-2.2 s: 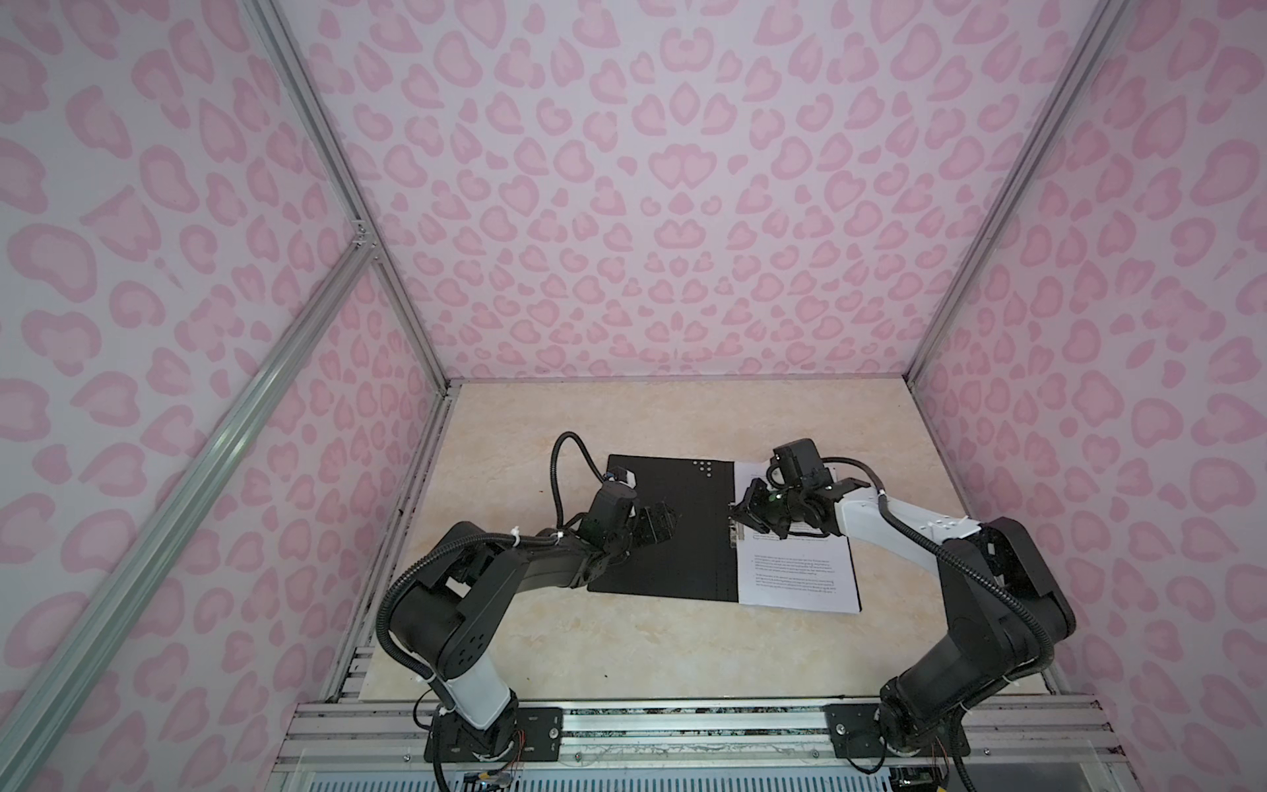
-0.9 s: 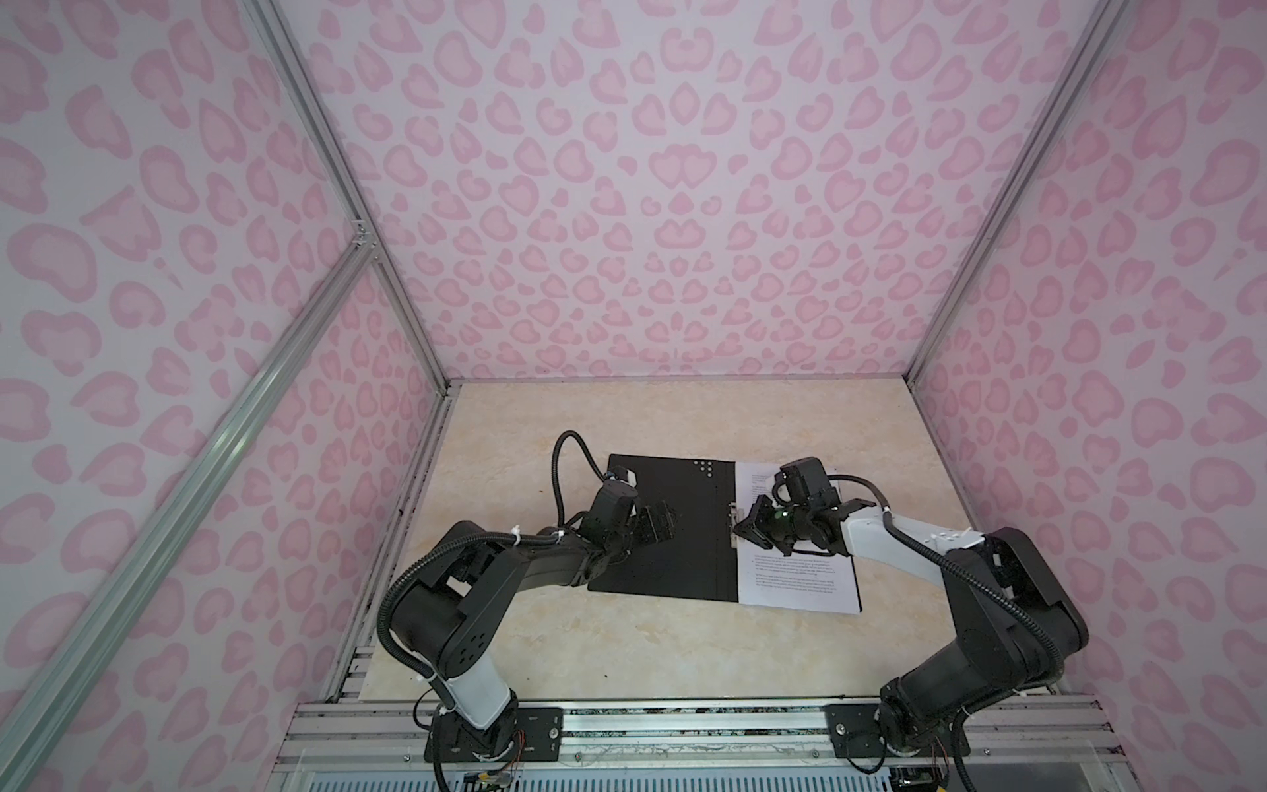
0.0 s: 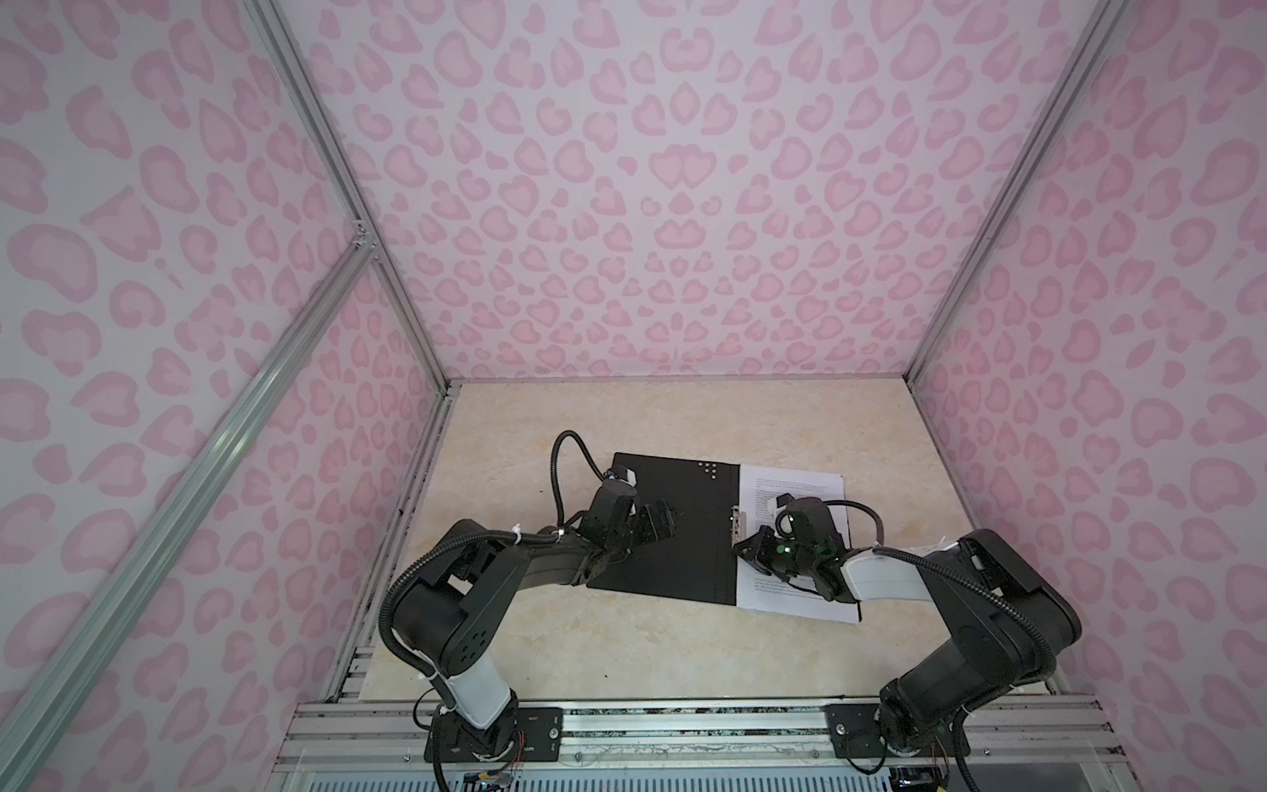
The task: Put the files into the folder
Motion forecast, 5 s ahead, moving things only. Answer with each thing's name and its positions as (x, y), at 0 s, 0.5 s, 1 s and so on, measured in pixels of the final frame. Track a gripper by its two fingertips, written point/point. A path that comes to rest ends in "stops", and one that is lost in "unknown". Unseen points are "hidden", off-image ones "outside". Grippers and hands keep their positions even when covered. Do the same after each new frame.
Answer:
white printed paper sheets: (796, 543) (792, 537) (789, 535) (785, 533) (785, 530) (787, 526) (789, 520) (789, 504) (793, 496) (795, 500) (798, 507)
robot's left gripper: (639, 534)/(676, 521) (639, 533)/(676, 520) (630, 527)/(669, 515) (630, 527)/(669, 515) (636, 543)/(676, 535) (575, 589)/(617, 574) (597, 581)/(635, 566) (606, 559)/(640, 541) (631, 546)/(658, 529) (624, 542)/(656, 524) (600, 566)/(637, 548)
robot's right gripper: (737, 553)/(738, 554) (733, 548)/(734, 549) (717, 529)/(718, 530) (718, 535)/(719, 535) (729, 501)/(754, 511) (810, 512)/(848, 536) (816, 518)/(850, 543) (811, 504)/(842, 524) (786, 513)/(813, 534) (788, 515)/(816, 536) (815, 488)/(855, 509)

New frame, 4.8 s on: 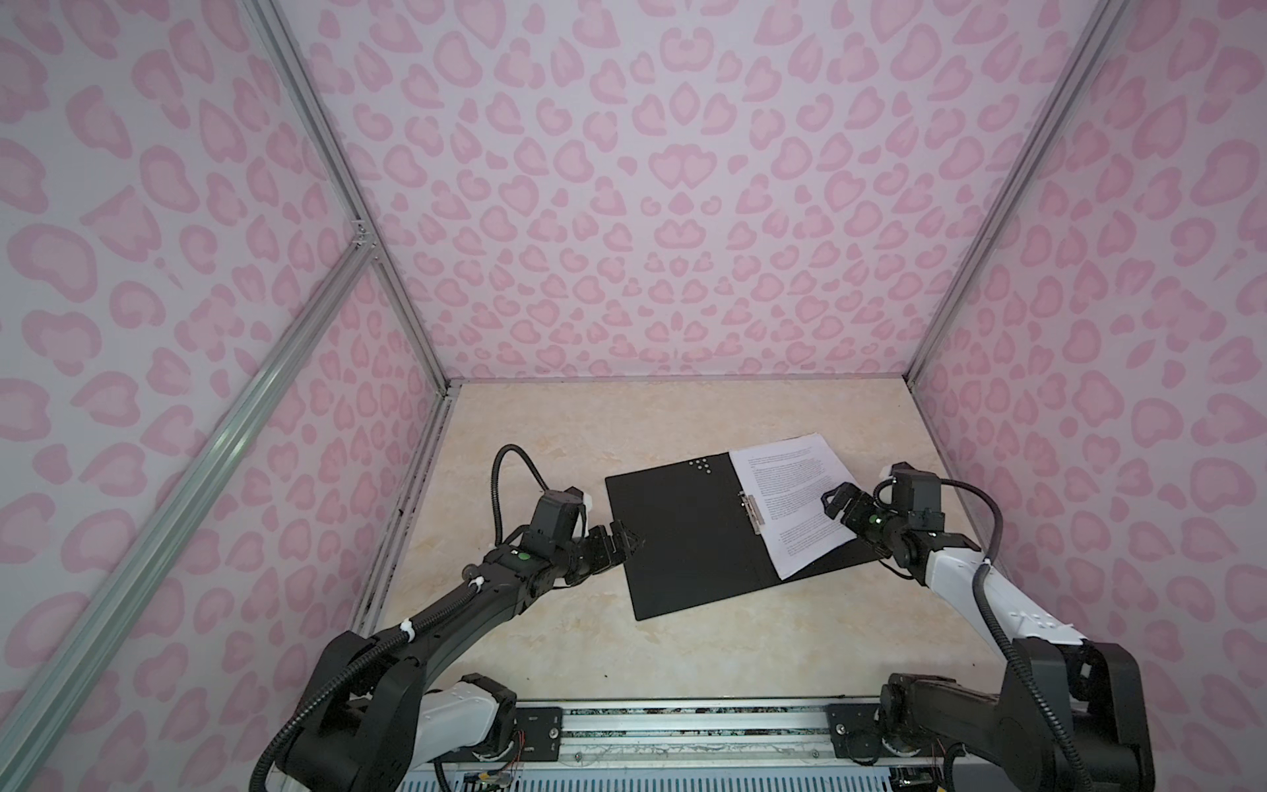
blue folder with black inside: (740, 527) (740, 527) (740, 527) (740, 527) (740, 527) (740, 526) (739, 525) (741, 527) (742, 529) (738, 527) (714, 530)
white printed paper sheets: (798, 505) (800, 508) (804, 509) (807, 511) (808, 511) (807, 511) (806, 513) (809, 520) (812, 527) (807, 531) (774, 537)
robot's left gripper: (604, 559)/(640, 541) (594, 579)/(629, 560) (593, 580)/(626, 560) (596, 583)/(627, 563) (599, 580)/(630, 562) (598, 584)/(628, 565) (598, 585)/(629, 566) (606, 581)/(634, 563) (610, 572)/(638, 553) (623, 565)/(646, 545) (621, 542)/(641, 527)
robot's right gripper: (823, 497)/(859, 524) (779, 503)/(818, 509) (778, 482)/(829, 480) (744, 510)/(765, 506) (743, 515)/(754, 513) (745, 512)/(750, 511) (746, 511)/(748, 511) (750, 516)/(751, 516) (749, 513)/(750, 514) (744, 514)/(745, 514) (710, 523)/(713, 525)

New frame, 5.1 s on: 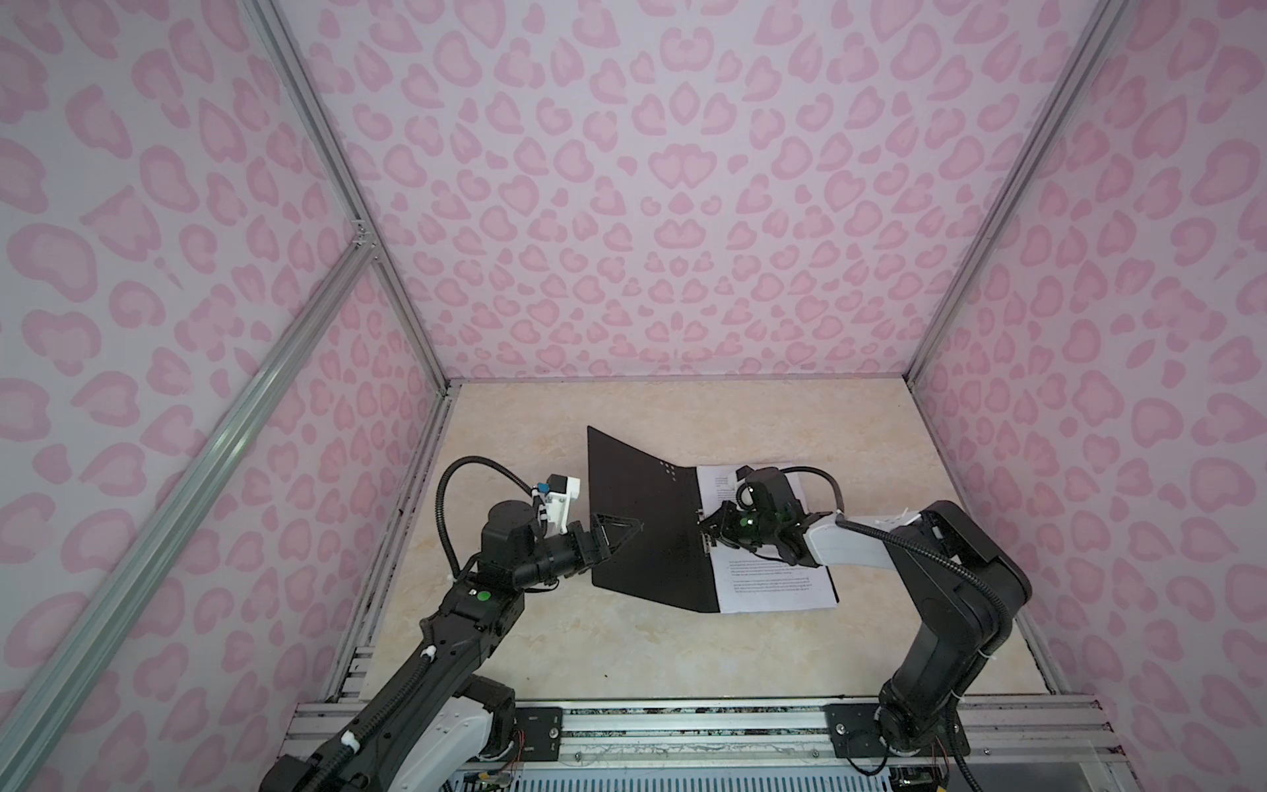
blue folder with black inside: (707, 531) (688, 530) (703, 527) (724, 530) (726, 531) (673, 532) stops
white printed paper sheets: (764, 539) (729, 533) (729, 533) hidden hidden hidden hidden hidden hidden hidden hidden
robot's left gripper: (618, 538)/(639, 525) (609, 537)/(634, 525) (640, 513)/(669, 501) (728, 517)/(765, 508) (662, 516)/(699, 512) (592, 545)/(634, 541) (509, 525)/(559, 505) (452, 523)/(501, 499) (477, 495)/(526, 480) (457, 500)/(505, 481) (462, 486)/(509, 470)
robot's right gripper: (698, 525)/(701, 527) (645, 492)/(674, 507) (761, 470)/(793, 491) (808, 495)/(833, 524) (773, 508)/(803, 531) (704, 543)/(739, 557) (787, 455)/(828, 474) (844, 474)/(895, 489) (842, 487)/(894, 495) (842, 477)/(895, 486) (840, 476)/(892, 484)

